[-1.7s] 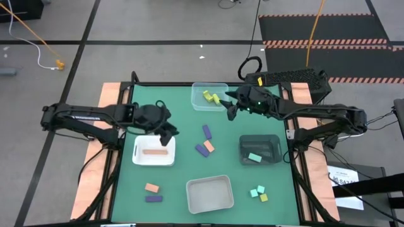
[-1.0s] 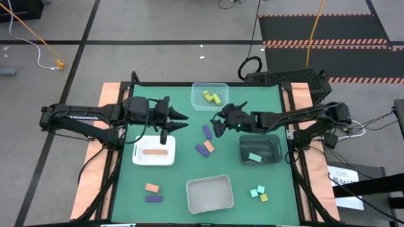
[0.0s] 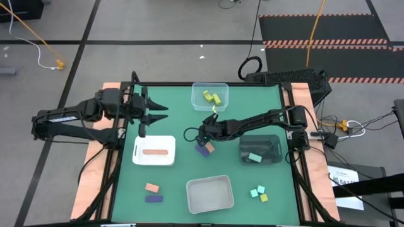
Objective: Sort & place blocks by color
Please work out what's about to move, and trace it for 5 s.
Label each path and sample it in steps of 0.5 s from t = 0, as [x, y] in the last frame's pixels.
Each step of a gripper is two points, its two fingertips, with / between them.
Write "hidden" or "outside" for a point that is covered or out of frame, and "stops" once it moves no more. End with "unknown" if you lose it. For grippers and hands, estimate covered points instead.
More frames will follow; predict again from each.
purple block: hidden hidden hidden hidden hidden hidden hidden [194, 122] [193, 135] [197, 152] [200, 168]
robot's right gripper: [202, 135]/[210, 130] [206, 132]/[209, 130] [204, 133]/[207, 131] [196, 136]/[205, 131] [199, 139]/[206, 133] [206, 137]/[208, 134] [197, 128]/[199, 125] [195, 123]/[196, 120] [194, 135]/[195, 130] [201, 159]/[201, 155] [207, 187]/[207, 184]

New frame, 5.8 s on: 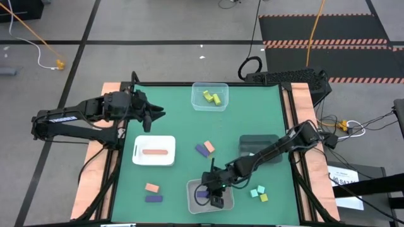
purple block: [202, 150] [202, 150] [202, 150] hidden hidden hidden hidden hidden hidden [196, 139] [197, 143]
robot's right gripper: [205, 197]/[205, 193] [205, 199]/[205, 189] [196, 170]/[198, 161] [194, 146]/[198, 140] [197, 150]/[201, 144] [199, 154]/[203, 147] [200, 157]/[203, 152] [202, 156]/[203, 155] [197, 147]/[198, 146] [196, 140]/[196, 138] [195, 138]/[196, 136]

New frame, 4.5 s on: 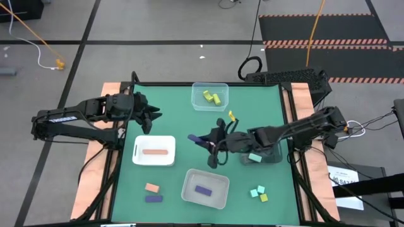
purple block: [196, 139] [197, 143] [197, 146] [204, 160] [213, 176] [211, 183] [206, 187] stops
robot's left gripper: [160, 110]/[162, 114] [160, 110]/[162, 114] [160, 110]/[162, 114] [159, 106]/[162, 110] [159, 107]/[162, 110] [165, 110]/[169, 113] [167, 112]/[170, 115] [174, 117]/[176, 120] [183, 121]/[184, 126] stops
robot's right gripper: [196, 140]/[196, 138] [195, 138]/[196, 136] [197, 145]/[197, 143] [203, 162]/[204, 160] [212, 179]/[213, 178] [212, 184]/[213, 183] [205, 186]/[206, 183] [203, 183]/[204, 177] [207, 155]/[211, 150] [208, 149]/[213, 145] [205, 151]/[209, 146]

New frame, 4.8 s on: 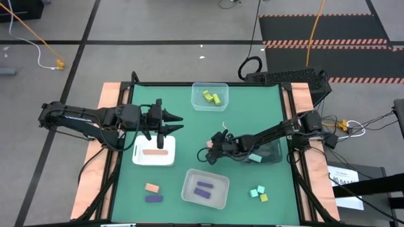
short orange block: [211, 146] [207, 148] [205, 139] [204, 125] [205, 108] [205, 105] [205, 103] [205, 103] [205, 102] [205, 96] [201, 91]
robot's left gripper: [183, 120]/[184, 126] [183, 121]/[183, 127] [182, 122]/[183, 128] [181, 124]/[182, 129] [185, 120]/[186, 126] [186, 101]/[189, 108] [194, 97]/[197, 109] [202, 98]/[205, 107] [202, 96]/[203, 98] [202, 95]/[203, 97] [196, 85]/[197, 87]
robot's right gripper: [208, 150]/[213, 146] [204, 152]/[208, 146] [207, 151]/[209, 148] [202, 127]/[204, 124] [203, 105]/[206, 101] [203, 106]/[206, 101] [203, 106]/[206, 101] [203, 107]/[205, 101] [203, 106]/[206, 101] [208, 106]/[215, 97] [218, 113]/[225, 106]

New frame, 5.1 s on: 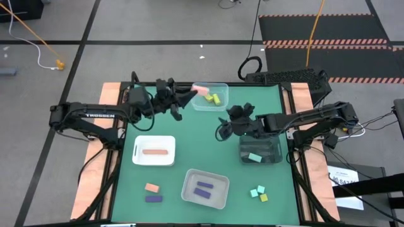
short orange block: [200, 90] hidden hidden hidden hidden [158, 159] stops
robot's left gripper: [197, 89]/[197, 91] [184, 126]/[185, 127] [157, 144]/[159, 146] [156, 149]/[161, 155] [158, 183]/[157, 190] [155, 193]/[151, 200] [156, 192]/[153, 199] [168, 201]/[165, 209] [161, 194]/[159, 204] [156, 181]/[153, 194] [155, 183]/[153, 190]
robot's right gripper: [218, 118]/[226, 111] [220, 140]/[226, 135] [214, 151]/[217, 144] [211, 152]/[214, 145] [211, 154]/[214, 146] [211, 154]/[214, 146] [211, 154]/[214, 146] [211, 154]/[214, 146] [211, 154]/[214, 145] [211, 151]/[214, 142] [211, 151]/[214, 142]

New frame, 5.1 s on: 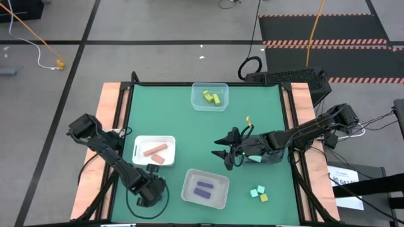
short orange block: hidden hidden [196, 156] [202, 139] [208, 122] [208, 118] [210, 118] [212, 119] [214, 120] [223, 119] [242, 115]
robot's left gripper: [155, 184]/[154, 189] [164, 183]/[164, 189] [191, 159]/[191, 166] [207, 136]/[209, 143] [209, 117]/[212, 124] [211, 115]/[213, 121] [213, 117]/[214, 123] [215, 117]/[217, 123] [214, 118]/[217, 126] [213, 121]/[216, 131] [213, 121]/[216, 130]
robot's right gripper: [211, 151]/[214, 142] [211, 151]/[214, 142] [211, 151]/[214, 142] [211, 151]/[214, 142] [207, 129]/[210, 121] [205, 126]/[205, 117] [206, 127]/[205, 117] [206, 127]/[205, 120] [205, 127]/[205, 122] [218, 123]/[218, 119] [237, 122]/[237, 119]

